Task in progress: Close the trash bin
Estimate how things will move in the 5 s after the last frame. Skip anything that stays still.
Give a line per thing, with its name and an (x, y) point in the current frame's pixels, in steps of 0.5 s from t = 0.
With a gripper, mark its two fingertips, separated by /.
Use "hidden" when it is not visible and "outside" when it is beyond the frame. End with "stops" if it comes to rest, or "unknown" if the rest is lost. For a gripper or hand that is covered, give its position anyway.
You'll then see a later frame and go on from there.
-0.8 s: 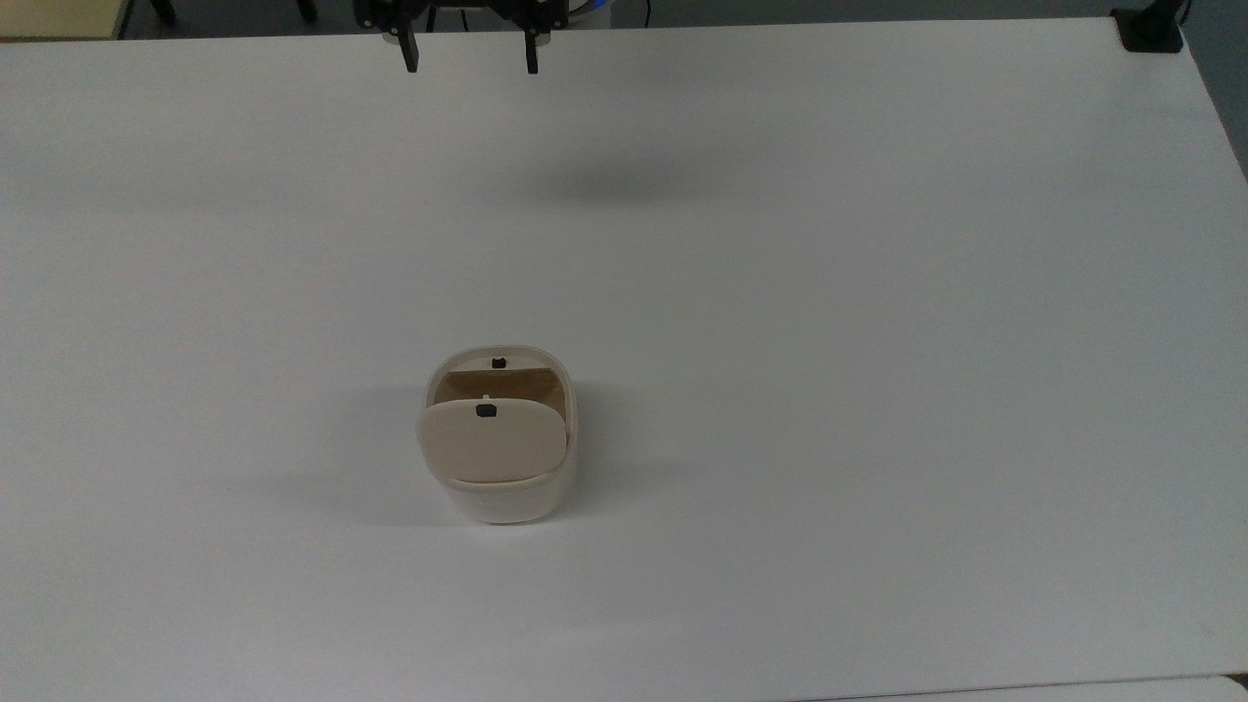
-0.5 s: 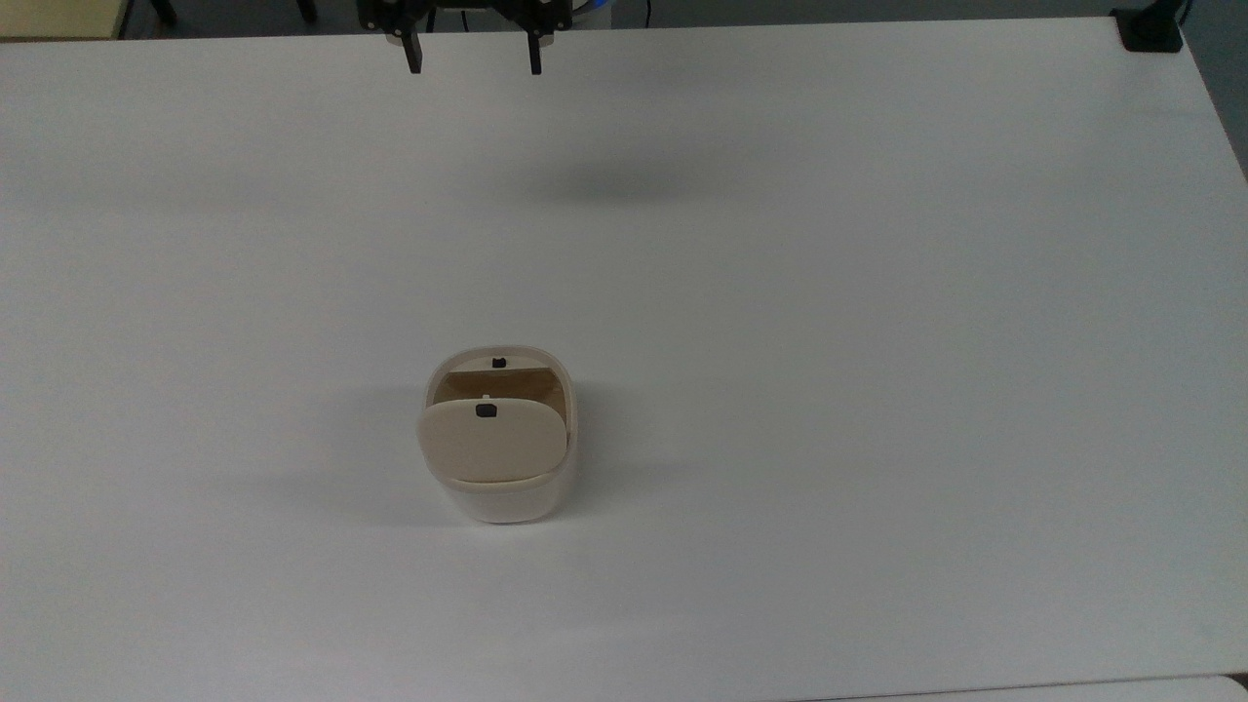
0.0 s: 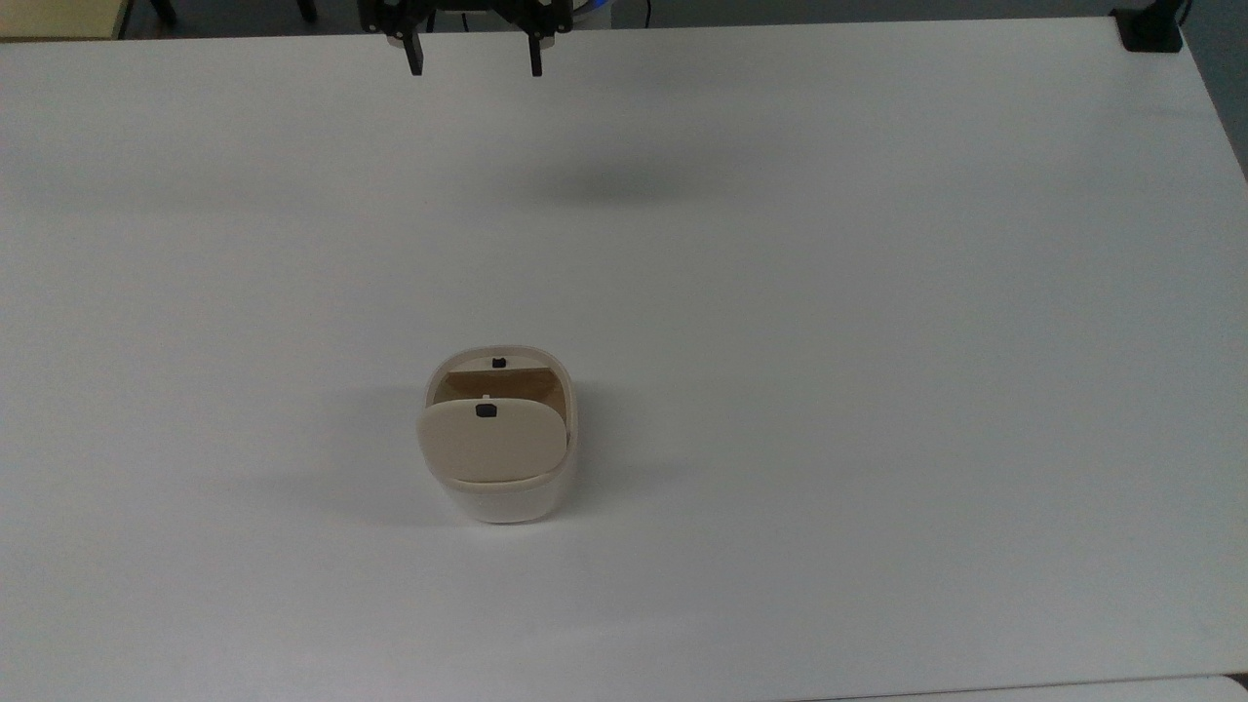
beige trash bin lid: (493, 441) (493, 441) (493, 441) (493, 441) (493, 441) (493, 441) (493, 441) (493, 441) (493, 434) (494, 424) (495, 415)
gripper: (425, 69)/(533, 69) (422, 151)/(528, 157) (465, 245)/(520, 264) (479, 332)/(479, 333) (479, 395)/(479, 396) (483, 423)/(483, 424) (484, 431)/(484, 431) (483, 429)/(484, 430) (486, 423)/(486, 423) (485, 388)/(485, 388) (489, 381)/(489, 382)

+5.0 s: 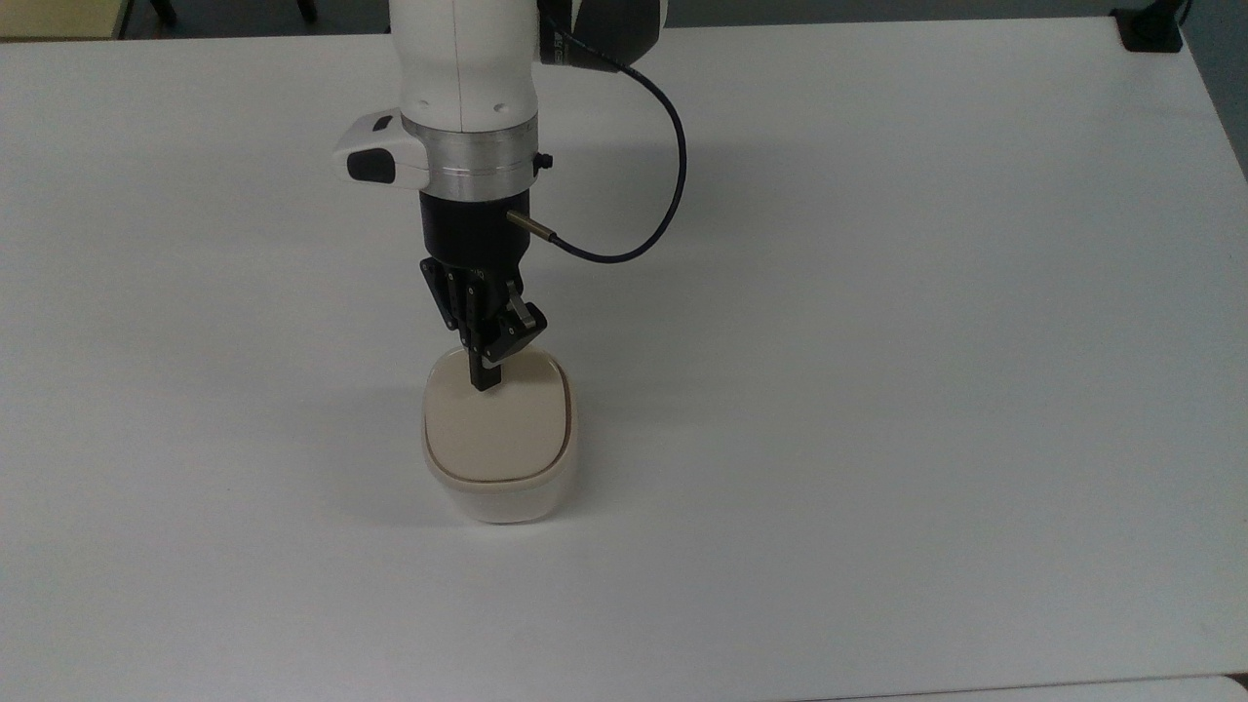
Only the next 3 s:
gripper: (489, 381)/(489, 382) (496, 377)/(497, 378) (501, 376)/(502, 377) (506, 378)/(507, 378) (480, 327)/(481, 328) (482, 129)/(517, 143) (439, 49)/(545, 63)

